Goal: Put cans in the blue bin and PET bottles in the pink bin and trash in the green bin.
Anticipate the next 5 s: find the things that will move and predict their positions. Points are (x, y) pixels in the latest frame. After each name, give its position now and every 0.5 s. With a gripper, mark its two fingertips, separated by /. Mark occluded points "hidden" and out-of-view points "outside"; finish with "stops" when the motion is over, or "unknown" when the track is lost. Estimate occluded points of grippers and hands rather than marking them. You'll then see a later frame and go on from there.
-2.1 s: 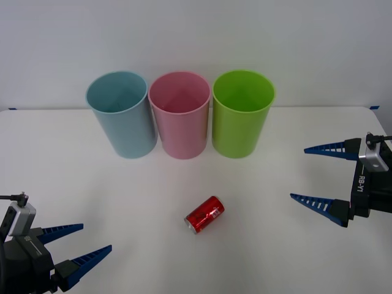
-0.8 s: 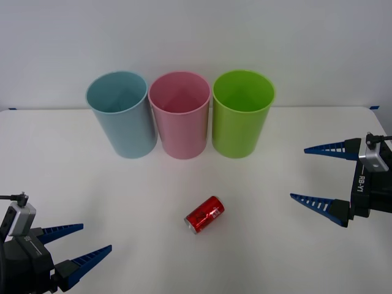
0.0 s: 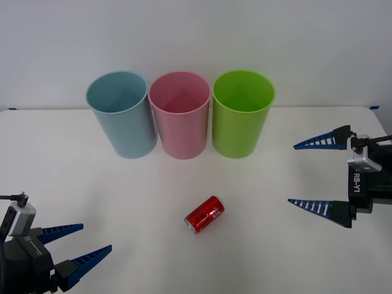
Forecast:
red soda can: (205, 214) (205, 214) (205, 214) (205, 214) (205, 214) (205, 214) (205, 214) (205, 214) (205, 214) (201, 209) (201, 201)
robot's right gripper: (291, 199)/(296, 150) (274, 209)/(267, 159) (265, 217)/(249, 170) (245, 225)/(226, 182) (235, 228)/(214, 189) (218, 232)/(198, 196) (212, 229)/(192, 195) (209, 232)/(188, 200) (208, 228)/(191, 202) (198, 214)/(196, 212) (193, 206)/(192, 204)

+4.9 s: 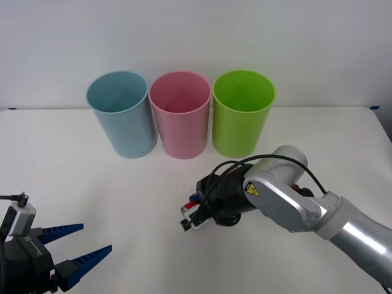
red soda can: (200, 205) (203, 193) (218, 185) (210, 153) (185, 105) (148, 76) (114, 61) (105, 61) (106, 66) (108, 73) (126, 119)
robot's right gripper: (195, 210)/(194, 208) (194, 195)/(193, 192) (211, 191)/(211, 188) (211, 161)/(211, 158) (178, 104)/(179, 102) (136, 75)/(137, 72) (101, 59)/(102, 57) (92, 58)/(94, 56) (100, 62)/(102, 61) (97, 67)/(101, 64) (85, 74)/(112, 48)

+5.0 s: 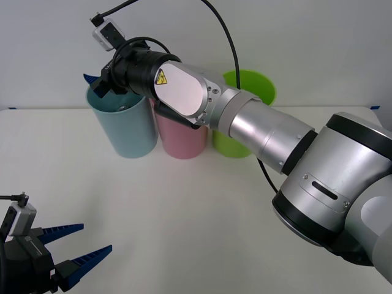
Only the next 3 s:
robot's right gripper: (85, 74)/(112, 48) (76, 58)/(108, 31) (104, 48)/(136, 18) (166, 83)/(196, 46) (225, 148)/(250, 106) (269, 205)/(288, 163) (282, 232)/(299, 187)

